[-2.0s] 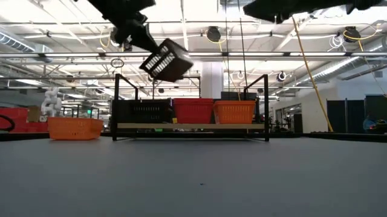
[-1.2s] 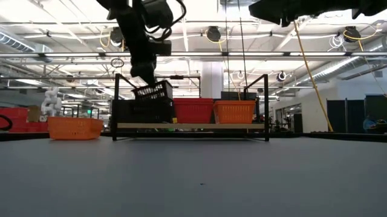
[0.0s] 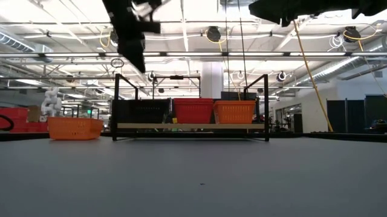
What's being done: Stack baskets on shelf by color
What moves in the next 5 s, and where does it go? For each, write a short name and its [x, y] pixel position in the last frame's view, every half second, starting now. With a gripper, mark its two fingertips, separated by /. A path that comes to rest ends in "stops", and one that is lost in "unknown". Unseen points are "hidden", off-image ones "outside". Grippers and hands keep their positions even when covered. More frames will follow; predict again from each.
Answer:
orange plastic basket: [75, 128] [75, 128] [75, 128] [75, 128] [75, 128] [75, 128] [74, 110] [106, 76] [163, 51] [218, 69] [232, 84]
left gripper: [143, 74]/[145, 72] [102, 79]/[104, 77] [83, 104]/[86, 103] [82, 112]/[86, 112] [78, 119]/[83, 118] [75, 125]/[78, 124] [77, 109]/[79, 108] [111, 75]/[113, 73] [167, 48]/[169, 47] [223, 68]/[225, 66] [236, 84]/[237, 82]

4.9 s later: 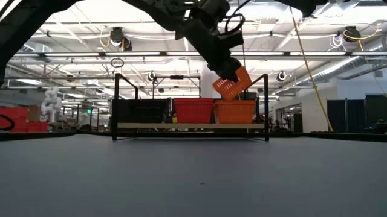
orange plastic basket: [232, 83] [230, 89] [231, 98] [233, 108] stops
left gripper: [236, 83]/[238, 81] [233, 88]/[235, 86] [232, 79]/[234, 77] [230, 53]/[232, 50] [190, 44]/[191, 39] [139, 39]/[140, 31] [113, 45]/[112, 36] [106, 54]/[103, 46] [103, 63]/[100, 55] [101, 64]/[96, 57] [100, 64]/[94, 57]
right gripper: outside outside outside outside outside outside outside [305, 25]/[322, 14] [304, 33]/[319, 22] [298, 40]/[309, 30] [294, 43]/[302, 35]

